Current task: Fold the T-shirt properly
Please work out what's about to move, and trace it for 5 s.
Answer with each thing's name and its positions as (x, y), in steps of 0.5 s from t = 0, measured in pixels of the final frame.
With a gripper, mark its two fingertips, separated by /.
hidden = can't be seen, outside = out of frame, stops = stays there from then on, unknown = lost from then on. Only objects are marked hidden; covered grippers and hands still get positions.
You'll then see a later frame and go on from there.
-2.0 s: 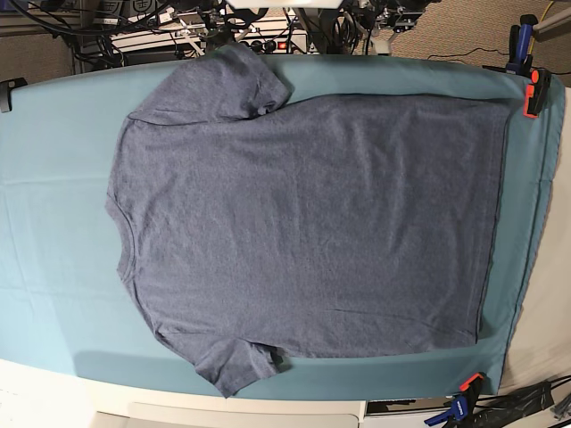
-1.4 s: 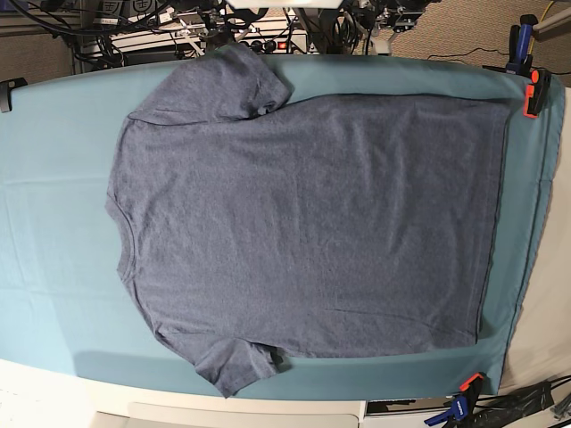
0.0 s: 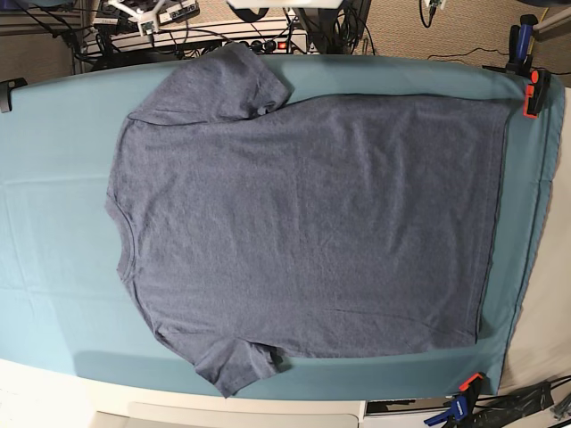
robot's left gripper: outside outside (459, 36)/(457, 35) (464, 96)/(456, 84) (464, 99)/(458, 86) (467, 103)/(460, 91) (467, 103)/(460, 90) (467, 103)/(460, 90) (467, 105)/(460, 92) (466, 109)/(458, 97) (464, 117)/(456, 105)
robot's right gripper: (155, 5)/(154, 5) (131, 1)/(131, 1) (98, 74)/(97, 75) (125, 116)/(125, 117) (111, 103)/(111, 103) (120, 87)/(119, 108) (149, 88)/(149, 108) (151, 78)/(156, 97) (152, 74)/(159, 91) (153, 64)/(161, 80) (156, 70)/(161, 88)

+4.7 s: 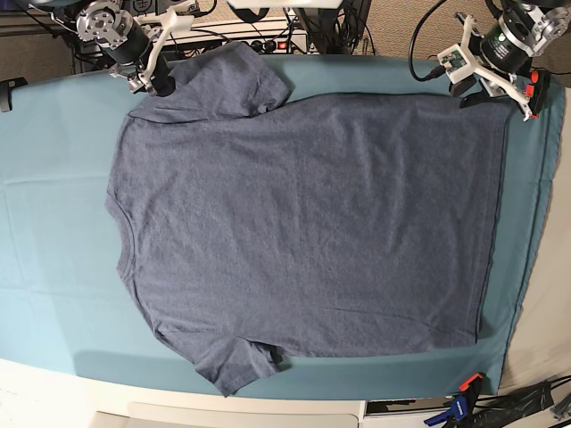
robot's left gripper: (466, 109)/(458, 97) (464, 117)/(456, 105) (464, 117)/(456, 105) (464, 117)/(456, 105) (466, 116)/(457, 104) (466, 116)/(457, 104) (466, 116)/(457, 104) (465, 124)/(456, 112) (467, 122)/(458, 110) (486, 100)/(478, 85) (470, 104)/(463, 90)
robot's right gripper: (154, 65)/(161, 81) (156, 73)/(160, 91) (162, 80)/(163, 98) (172, 72)/(174, 91) (124, 95)/(121, 115) (124, 82)/(122, 102) (147, 82)/(145, 102) (165, 71)/(167, 89) (169, 72)/(169, 73) (174, 86)/(174, 87) (175, 87)/(175, 88)

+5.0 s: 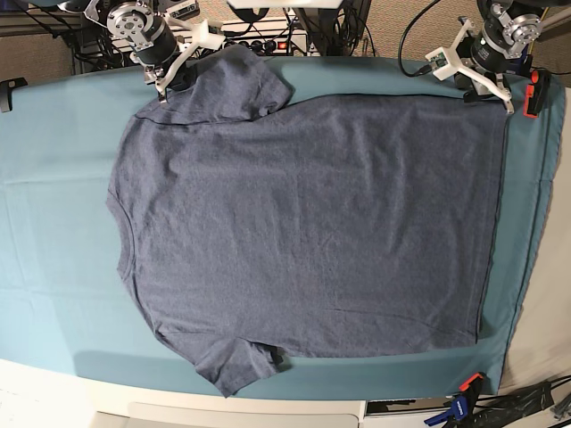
blue-grey T-shirt: (302, 223) (302, 223) (302, 223) (302, 223) (302, 223) (302, 223) (302, 224) (303, 222) (303, 218) (302, 211) (300, 201)
robot's left gripper: (470, 104)/(463, 90) (484, 112)/(478, 98) (499, 112)/(493, 98) (500, 120)/(493, 106) (494, 110)/(493, 108) (498, 125)/(497, 123) (502, 126)/(501, 124) (495, 117)/(494, 115) (499, 115)/(497, 113) (497, 95)/(496, 93) (497, 81)/(496, 79)
robot's right gripper: (175, 87)/(175, 88) (175, 86)/(175, 87) (175, 86)/(175, 87) (175, 86)/(175, 87) (174, 88)/(174, 89) (168, 104)/(168, 105) (169, 109)/(168, 110) (166, 84)/(166, 85) (160, 67)/(160, 68) (155, 62)/(154, 62) (152, 48)/(152, 49)

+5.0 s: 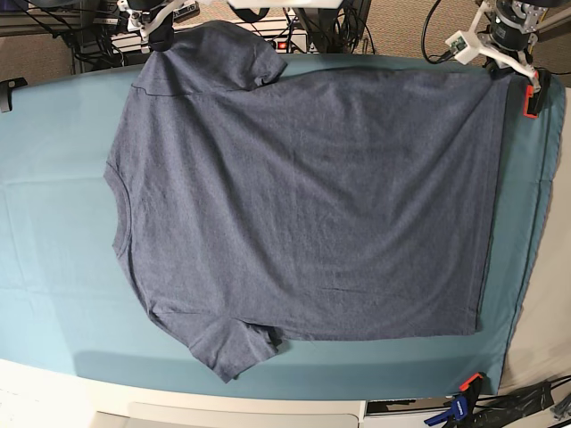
blue-grey T-shirt: (300, 201) (299, 192) (297, 188) (295, 184) (293, 180) (293, 182) (293, 188) (291, 197) (289, 205) (288, 212) (287, 217)
robot's left gripper: (497, 81)/(496, 79) (501, 79)/(500, 77) (501, 75)/(500, 73) (500, 67)/(499, 66) (501, 67)/(500, 65) (501, 68)/(500, 66) (501, 102)/(499, 100) (499, 122)/(498, 120) (497, 133)/(495, 131) (491, 155)/(490, 153) (493, 166)/(491, 164)
robot's right gripper: (152, 48)/(152, 49) (138, 37)/(138, 38) (122, 39)/(122, 40) (125, 28)/(124, 29) (127, 19)/(126, 20) (126, 35)/(126, 36) (133, 87)/(133, 88) (150, 136)/(150, 137) (148, 166)/(147, 167) (154, 175)/(153, 175) (150, 188)/(149, 189)

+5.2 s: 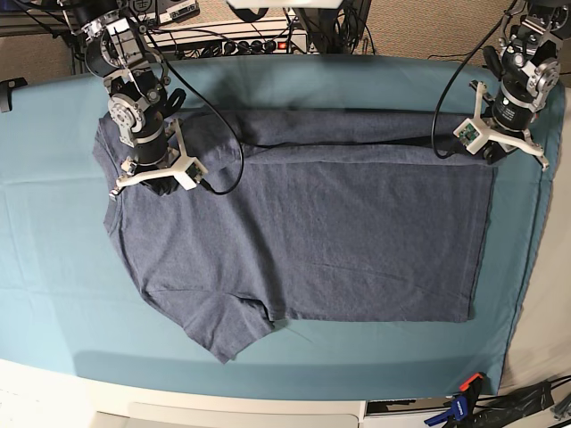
robot's left gripper: (493, 166)/(491, 164) (498, 172)/(487, 159) (499, 172)/(486, 158) (493, 160)/(481, 145) (490, 159)/(477, 144) (484, 180)/(471, 165) (485, 178)/(472, 163) (486, 159)/(473, 144) (479, 134)/(468, 119) (476, 131)/(465, 115) (476, 131)/(465, 115)
robot's right gripper: (151, 188)/(150, 188) (155, 183)/(141, 196) (134, 199)/(118, 210) (146, 149)/(133, 168) (114, 141)/(106, 162) (48, 212)/(37, 227) (93, 227)/(82, 246) (146, 177)/(139, 199) (138, 112)/(137, 133) (116, 102)/(114, 122) (103, 119)/(99, 139)

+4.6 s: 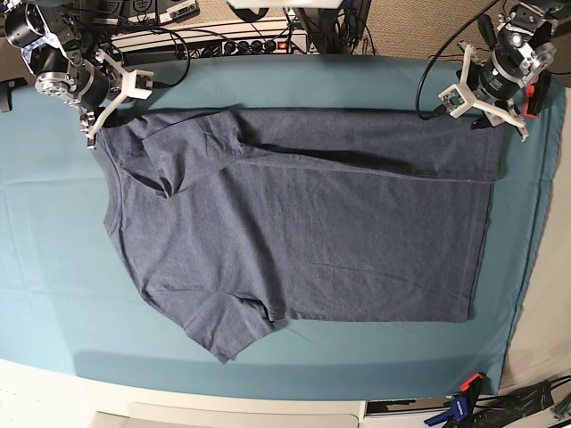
blue-grey T-shirt: (287, 218) (287, 218) (287, 218) (287, 218) (287, 218) (288, 218) (290, 210) (291, 201) (292, 199) (293, 196) (292, 193)
robot's left gripper: (476, 131)/(465, 115) (476, 131)/(465, 115) (474, 131)/(463, 111) (495, 144)/(485, 125) (486, 131)/(486, 130) (494, 135)/(493, 134) (489, 110)/(488, 109) (487, 95)/(487, 93) (487, 94)/(486, 93) (488, 91)/(488, 90) (488, 87)/(488, 86)
robot's right gripper: (116, 104)/(113, 125) (103, 119)/(99, 139) (103, 126)/(102, 127) (105, 126)/(105, 127) (105, 126)/(105, 127) (102, 121)/(101, 122) (101, 99)/(100, 100) (99, 89)/(99, 90) (106, 87)/(106, 88) (103, 86)/(102, 87) (94, 83)/(94, 84)

